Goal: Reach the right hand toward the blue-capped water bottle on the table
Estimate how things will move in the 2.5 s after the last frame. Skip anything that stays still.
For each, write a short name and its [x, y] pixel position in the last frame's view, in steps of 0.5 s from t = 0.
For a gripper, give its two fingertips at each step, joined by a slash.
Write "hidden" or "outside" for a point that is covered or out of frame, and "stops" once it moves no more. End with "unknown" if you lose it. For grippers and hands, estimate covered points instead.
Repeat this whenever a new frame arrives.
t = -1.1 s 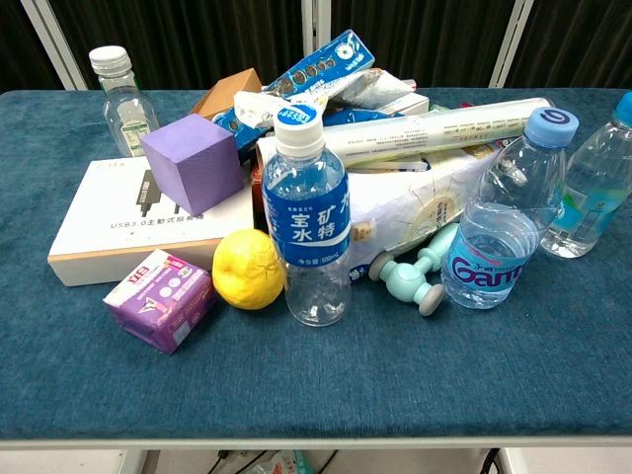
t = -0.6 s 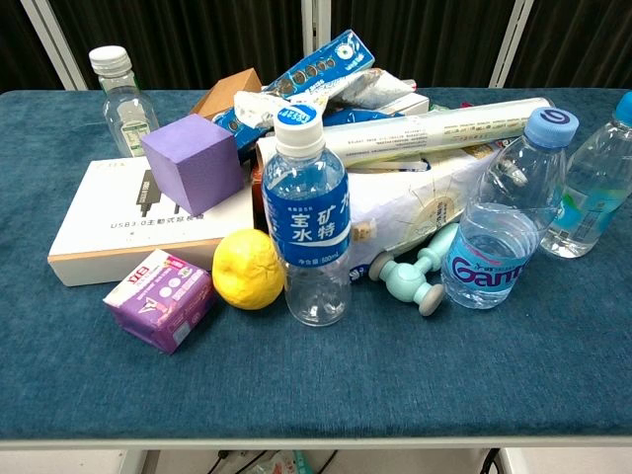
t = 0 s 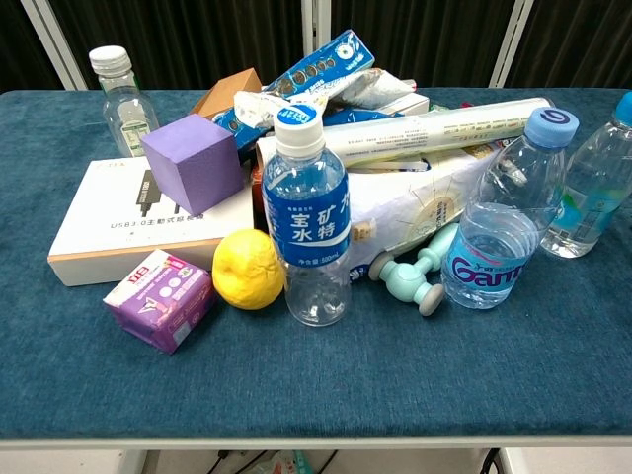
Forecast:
blue-capped water bottle with teal label: [595, 182] [588, 178] [586, 178] [597, 97] [505, 9] [376, 5]
black robot gripper: outside [564, 225]/[589, 169] [558, 216]/[577, 166] [576, 194]/[596, 142] outside outside

